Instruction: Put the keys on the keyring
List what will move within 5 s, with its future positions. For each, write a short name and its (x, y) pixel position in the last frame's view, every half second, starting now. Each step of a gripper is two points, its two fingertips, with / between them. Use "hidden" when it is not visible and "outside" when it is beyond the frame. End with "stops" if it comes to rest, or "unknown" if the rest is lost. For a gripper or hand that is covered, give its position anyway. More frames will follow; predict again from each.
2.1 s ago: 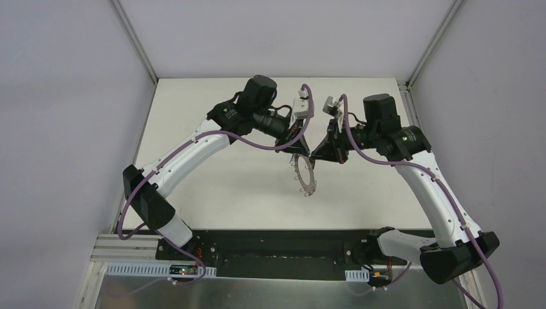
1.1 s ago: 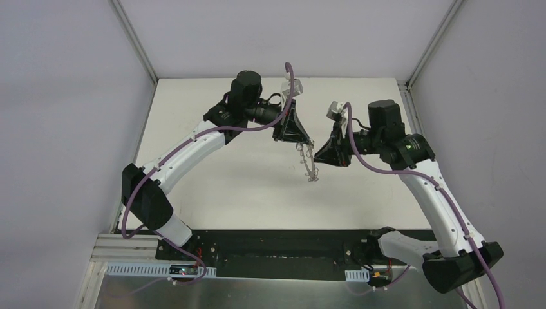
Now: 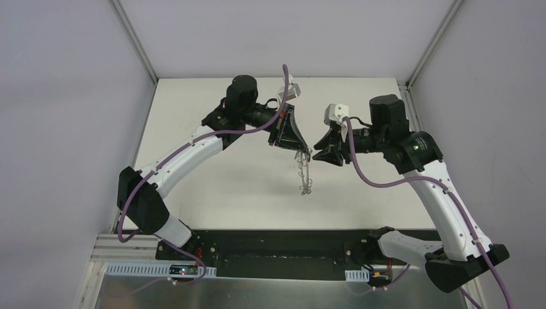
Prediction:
large metal keyring disc: (304, 172) (304, 171) (304, 168) (304, 162) (305, 159) (304, 159) (300, 161) (303, 162) (300, 159) (298, 160) (300, 165)
robot's left gripper: (310, 147)/(309, 148) (309, 147)/(309, 148) (311, 143)/(311, 144) (311, 134)/(312, 134) (312, 130)/(312, 130) (310, 135)/(310, 135) (310, 135)/(310, 136) (310, 134)/(310, 135) (311, 133)/(311, 134) (310, 136)/(310, 136) (306, 145)/(306, 146)
robot's right gripper: (313, 157)/(314, 148) (310, 155)/(310, 153) (312, 152)/(312, 152) (311, 148)/(311, 148) (311, 147)/(312, 145) (320, 148)/(322, 143) (310, 155)/(312, 147) (307, 154)/(308, 146) (305, 153)/(306, 150) (309, 155)/(309, 154) (311, 154)/(311, 153)

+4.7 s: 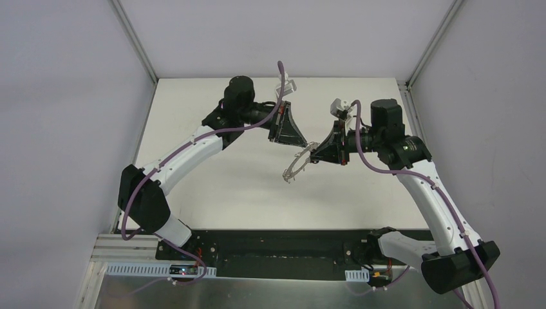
large metal keyring disc: (299, 162) (300, 167) (305, 168) (308, 171) (313, 179) (316, 184) (312, 182) stops
black-headed key: (314, 158) (312, 157) (313, 158) (321, 166) (335, 185) (338, 198) (332, 199) hidden hidden (333, 201) (333, 201)
robot's left gripper: (308, 140)/(308, 141) (306, 148)/(306, 149) (298, 144)/(300, 150) (261, 128)/(272, 142) (246, 128)/(263, 145) (241, 130)/(259, 147) (238, 129)/(256, 147) (234, 127)/(253, 145) (218, 124)/(240, 143) (186, 124)/(215, 134) (180, 137)/(209, 145)
robot's right gripper: (311, 156)/(311, 155) (309, 153)/(309, 152) (310, 154)/(310, 153) (313, 161)/(313, 161) (335, 186)/(335, 186) (337, 197)/(337, 197) (325, 197)/(325, 197) (335, 202)/(336, 200) (335, 199)/(349, 184) (333, 158)/(355, 147) (337, 143)/(361, 135)

